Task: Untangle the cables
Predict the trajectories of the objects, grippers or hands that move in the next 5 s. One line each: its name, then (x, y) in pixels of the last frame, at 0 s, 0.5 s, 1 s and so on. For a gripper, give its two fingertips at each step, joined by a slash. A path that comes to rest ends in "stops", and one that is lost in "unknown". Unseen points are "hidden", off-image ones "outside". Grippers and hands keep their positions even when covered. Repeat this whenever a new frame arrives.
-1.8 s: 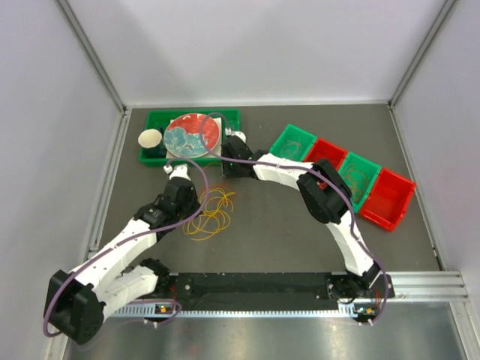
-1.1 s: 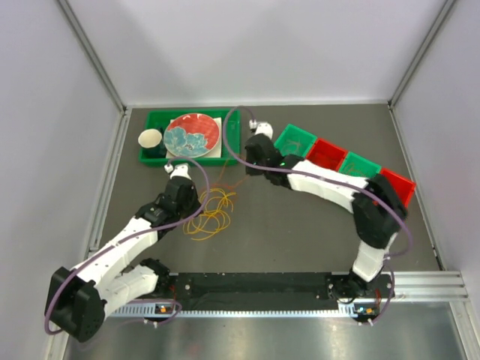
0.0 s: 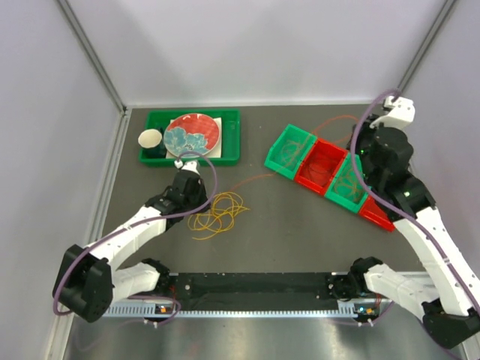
orange cable: (300, 152) (303, 158) (279, 200) (279, 201) (279, 201) (279, 201) (279, 200) (271, 198) (280, 187) (300, 181) (313, 181)
robot's right gripper: (357, 125)/(357, 125) (344, 132)/(344, 132) (286, 190)/(286, 190) (284, 190)/(288, 188) (283, 197)/(289, 194) (283, 191)/(289, 189) (285, 188)/(292, 186) (285, 191)/(287, 191) (290, 189)/(290, 189) (332, 161)/(332, 161) (365, 160)/(365, 160)

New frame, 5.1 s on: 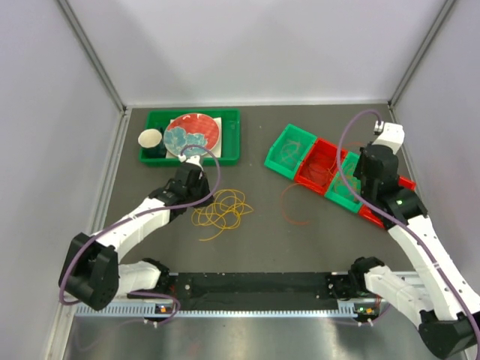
orange cable: (315, 182) (304, 202) (295, 203) (294, 203) (293, 203) (289, 202) (283, 200) (286, 212) (285, 219) stops
robot's left gripper: (212, 198)/(212, 198) (213, 198)/(213, 198) (213, 198)/(213, 198) (212, 198)/(212, 198) (215, 199)/(215, 199) (213, 206)/(225, 204) (213, 203)/(224, 202) stops
robot's right gripper: (368, 159)/(368, 159) (324, 185)/(324, 185) (303, 203)/(309, 203) (298, 194)/(310, 193) (297, 207)/(320, 215) (291, 202)/(303, 207) (297, 201)/(297, 201) (313, 201)/(313, 201) (280, 205)/(294, 205) (274, 215)/(292, 207) (278, 219)/(291, 212)

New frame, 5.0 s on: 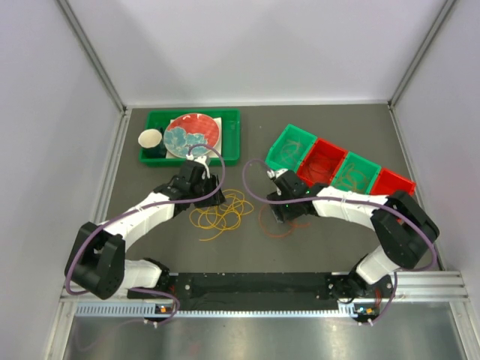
orange cable: (283, 220) (284, 220) (287, 219) (286, 220) (286, 220) (287, 219) (287, 219) (287, 220) (286, 219) (290, 213) (289, 216)
robot's right gripper: (278, 219)/(291, 212) (292, 216)/(292, 215) (297, 206)/(297, 206) (285, 219)/(304, 212) (285, 216)/(299, 211) (284, 210)/(303, 204) (287, 213)/(297, 210) (291, 215)/(295, 214) (291, 214)/(291, 214) (300, 193)/(300, 193) (301, 206)/(310, 204)

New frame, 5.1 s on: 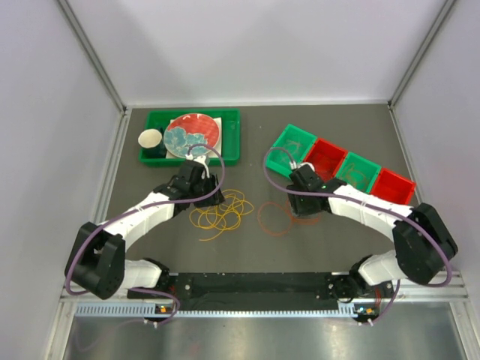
orange cable: (288, 218) (287, 218) (288, 220) (293, 221) (306, 214) (322, 200) (332, 201) (335, 200) (331, 201) (327, 204) (324, 207)
robot's right gripper: (296, 212)/(310, 209) (288, 221)/(303, 217) (294, 220)/(295, 219) (298, 217)/(298, 217) (319, 185)/(319, 185) (368, 164)/(368, 164) (394, 164)/(394, 164) (399, 151)/(399, 151) (366, 165)/(372, 168) (366, 151)/(379, 156) (324, 200)/(343, 203)

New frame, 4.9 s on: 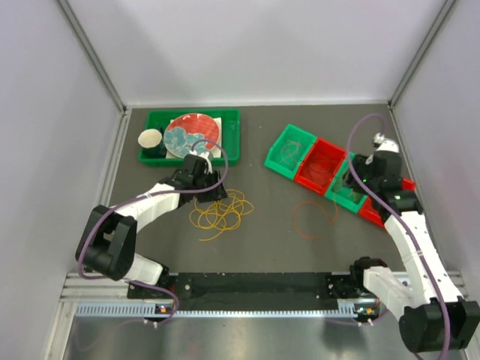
orange cable: (325, 207) (323, 208) (324, 190) (336, 171) (349, 163) (359, 158) (363, 157) (354, 160) (354, 178) (356, 179) (360, 179)
robot's right gripper: (345, 177)/(358, 181) (328, 213)/(345, 221) (343, 198)/(343, 198) (367, 158)/(367, 158) (390, 149)/(390, 149) (402, 143)/(402, 143) (412, 154)/(412, 154) (384, 156)/(384, 156) (356, 175)/(364, 179) (365, 164)/(373, 167) (364, 161)/(377, 167)

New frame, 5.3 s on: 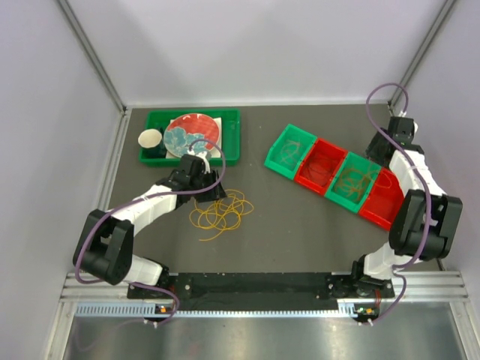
orange cable: (365, 179) (365, 180) (360, 178) (353, 178) (358, 186) (362, 188) (361, 188) (360, 189) (360, 188) stops
robot's right gripper: (368, 156)/(380, 163) (372, 157)/(372, 157) (353, 155)/(353, 155) (335, 160)/(335, 160) (348, 162)/(348, 162) (361, 168)/(361, 168) (350, 181)/(350, 181) (349, 160)/(356, 167) (352, 157)/(369, 169) (370, 187)/(385, 198) (376, 195)/(387, 206)

